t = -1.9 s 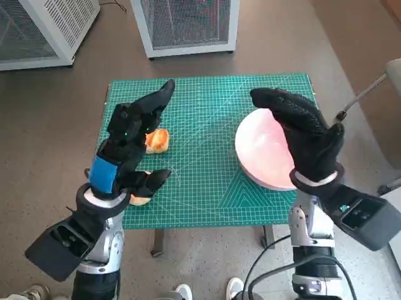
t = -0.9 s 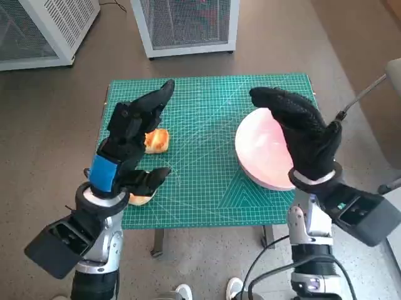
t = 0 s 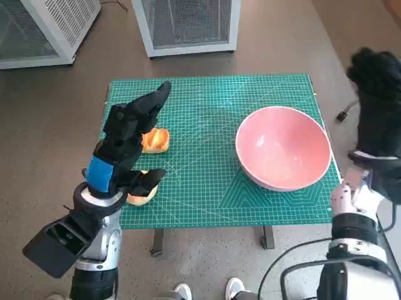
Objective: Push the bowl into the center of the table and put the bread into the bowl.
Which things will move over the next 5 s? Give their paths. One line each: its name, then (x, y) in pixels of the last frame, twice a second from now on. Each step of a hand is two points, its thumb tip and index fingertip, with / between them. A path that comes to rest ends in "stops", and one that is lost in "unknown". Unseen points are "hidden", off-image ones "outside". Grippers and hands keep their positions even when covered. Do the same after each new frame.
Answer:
pink bowl: (283, 149) (283, 149) (282, 149) (273, 150) (256, 154) (234, 156) (220, 156) stops
left robot hand: (164, 172)/(167, 83) (161, 172)/(166, 84) (158, 173)/(163, 85) (151, 177)/(153, 89) (142, 182)/(142, 96) (134, 188)/(131, 105) (130, 191)/(124, 109) (129, 189)/(121, 109) (128, 177)/(116, 100) (128, 156)/(113, 83) (138, 144)/(132, 77)
right robot hand: (397, 72)/(363, 52) (393, 94)/(362, 78) (382, 115)/(350, 105) (361, 121)/(331, 114) (341, 118)/(311, 112) (319, 109)/(288, 103) (306, 100)/(275, 95) (316, 91)/(282, 82) (345, 90)/(291, 70) (369, 110)/(289, 76) (377, 120)/(291, 82)

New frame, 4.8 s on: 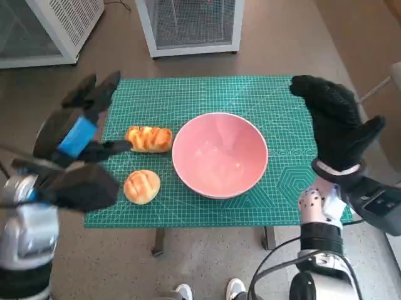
long bread roll: (146, 140) (146, 140) (146, 140) (146, 140) (146, 140) (146, 141) (145, 144) (140, 123) (143, 102) (174, 125) (206, 147)
left robot hand: (130, 145)/(117, 74) (150, 142)/(155, 81) (147, 144)/(155, 98) (143, 151)/(150, 112) (142, 155)/(147, 120) (142, 156)/(150, 124) (143, 156)/(154, 129) (138, 137)/(147, 107) (139, 119)/(150, 84) (167, 140)/(185, 107) (195, 161)/(220, 130)
right robot hand: (381, 120)/(294, 80) (372, 121)/(287, 84) (372, 120)/(287, 84) (370, 122)/(285, 84) (368, 122)/(284, 85) (366, 124)/(282, 88) (364, 126)/(279, 92) (362, 129)/(278, 95) (361, 128)/(276, 94) (358, 129)/(274, 96) (356, 129)/(271, 98)

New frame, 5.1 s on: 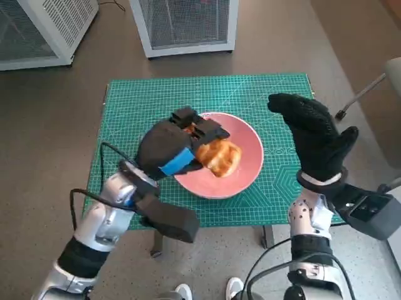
long bread roll: (212, 152) (213, 160) (221, 161) stops
round bread bun: hidden hidden (139, 187) (139, 187) (139, 187) (139, 187) (139, 186) (139, 185) (139, 183) (142, 175) (169, 153)
left robot hand: (200, 166)/(227, 135) (196, 173)/(226, 132) (190, 181)/(217, 131) (156, 194)/(177, 132) (135, 214)/(155, 148) (131, 217)/(153, 155) (134, 211)/(153, 160) (136, 204)/(152, 165) (137, 197)/(153, 168) (134, 190)/(157, 160) (155, 169)/(186, 133)
right robot hand: (355, 129)/(271, 98) (357, 131)/(273, 98) (357, 130)/(273, 97) (354, 129)/(271, 97) (353, 129)/(269, 98) (351, 127)/(267, 98) stops

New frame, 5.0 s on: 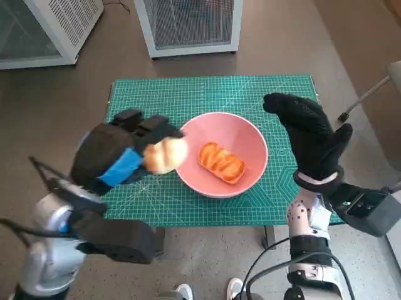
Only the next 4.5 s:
round bread bun: (165, 154) (196, 152) (209, 159) (205, 172) stops
left robot hand: (151, 171)/(182, 134) (183, 167)/(214, 135) (198, 171)/(227, 137) (197, 181)/(226, 132) (198, 179)/(219, 116) (200, 160)/(195, 80) (160, 144)/(138, 56) (144, 144)/(124, 61) stops
right robot hand: (349, 126)/(266, 97) (349, 127)/(266, 98) (351, 127)/(268, 99) (353, 129)/(270, 100) (350, 128)/(268, 98) (351, 120)/(266, 91) (348, 102)/(261, 71) (347, 93)/(261, 62) (343, 91)/(260, 61) (343, 91)/(260, 62)

